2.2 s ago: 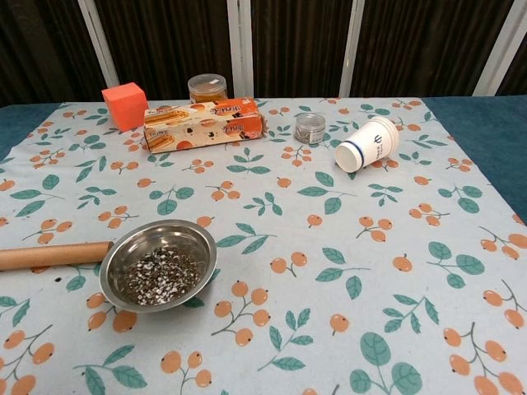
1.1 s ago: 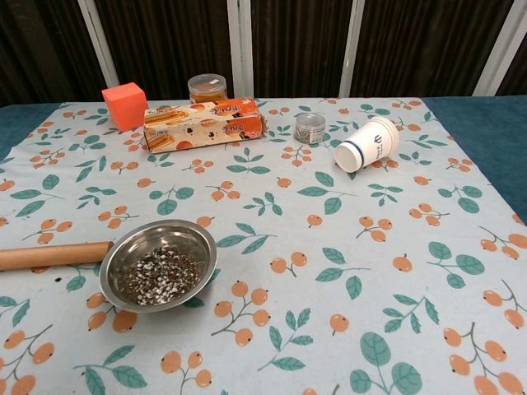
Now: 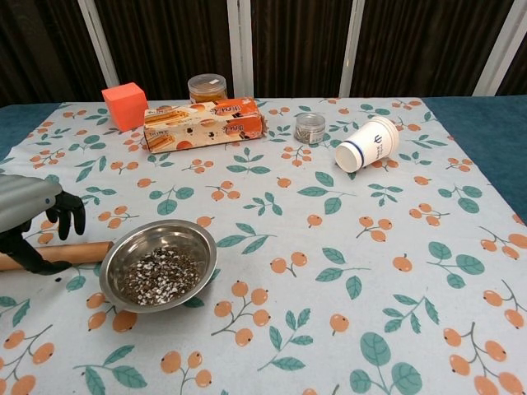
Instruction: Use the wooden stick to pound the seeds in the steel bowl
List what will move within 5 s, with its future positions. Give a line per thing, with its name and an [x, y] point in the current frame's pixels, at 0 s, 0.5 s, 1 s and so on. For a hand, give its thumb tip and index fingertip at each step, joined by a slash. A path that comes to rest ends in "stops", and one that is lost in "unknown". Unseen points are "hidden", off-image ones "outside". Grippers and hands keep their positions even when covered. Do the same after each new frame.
wooden stick: [51, 256] [51, 256] [48, 262] [37, 227] [31, 177] [52, 115] [90, 96] [131, 111] [156, 131] [162, 158] [163, 184]
five-fingered robot hand: [71, 264]/[80, 234] [93, 270]/[100, 242] [99, 261]/[96, 239] [76, 226]/[70, 205] [67, 169]/[59, 146] outside outside outside [161, 55]/[150, 31] [165, 93]/[155, 68] [168, 129]/[159, 103]

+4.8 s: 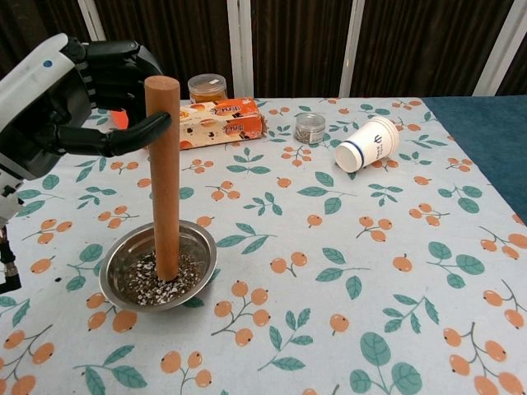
wooden stick: [165, 176] [164, 181] [169, 166] [167, 174] [160, 191] [155, 197] [153, 197] [157, 160] [144, 118] [127, 118] [86, 142]
five-fingered robot hand: [170, 118]/[161, 91] [169, 127]/[160, 100] [173, 107]/[163, 80] [172, 117]/[163, 89] [165, 137]/[156, 110] [158, 145]/[151, 117] [156, 144]/[148, 116] [157, 99]/[146, 70] [149, 55]/[137, 23] [152, 80]/[142, 48] [128, 123]/[124, 97]

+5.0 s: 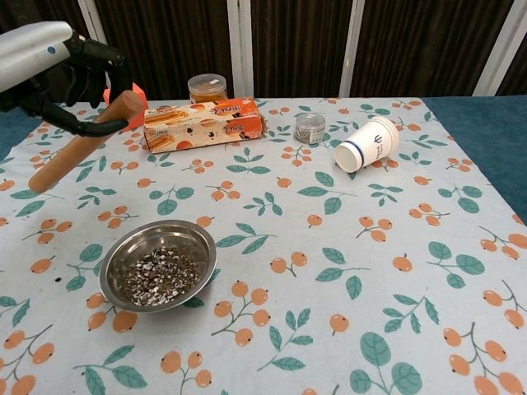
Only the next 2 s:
wooden stick: [86, 142] [81, 176] [83, 197] stops
five-fingered robot hand: [128, 123]/[124, 97] [124, 156]/[123, 134] [121, 166]/[133, 143] [105, 176]/[126, 115] outside

